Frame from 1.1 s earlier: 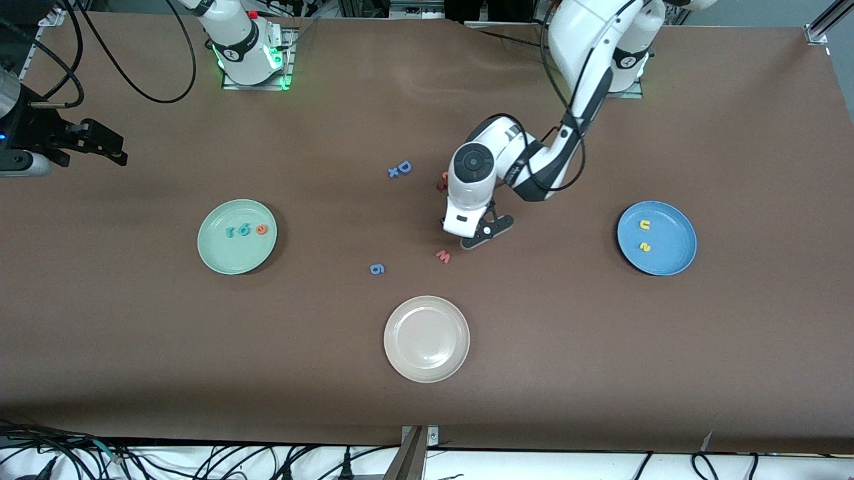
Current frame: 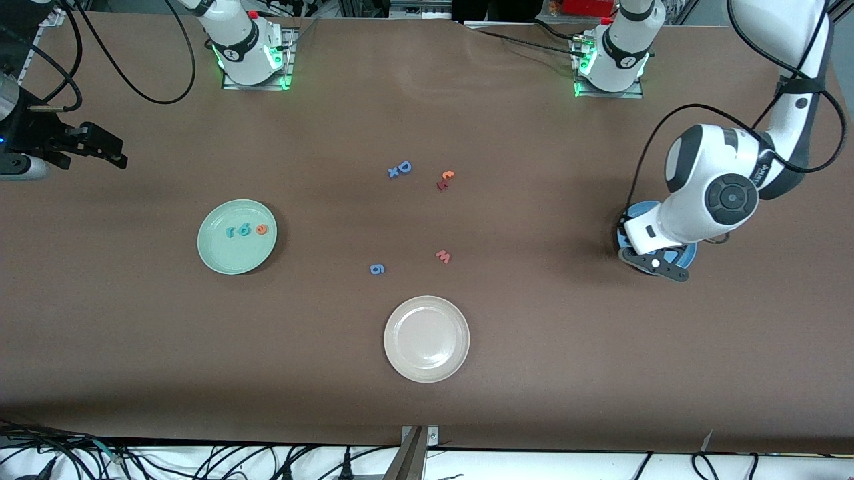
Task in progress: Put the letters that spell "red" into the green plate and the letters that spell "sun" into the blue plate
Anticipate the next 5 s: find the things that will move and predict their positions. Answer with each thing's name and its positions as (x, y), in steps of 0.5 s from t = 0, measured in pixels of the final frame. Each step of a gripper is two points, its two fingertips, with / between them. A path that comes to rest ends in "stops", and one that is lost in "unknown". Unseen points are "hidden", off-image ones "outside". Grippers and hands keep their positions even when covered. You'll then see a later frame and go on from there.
robot's left gripper: (628, 238)/(639, 242) (664, 237)/(674, 243) (656, 239)/(666, 245) (655, 238)/(667, 247) (659, 240)/(681, 254) (664, 205)/(709, 220) (675, 180)/(728, 189) (673, 179)/(725, 184) (674, 182)/(723, 181) stops

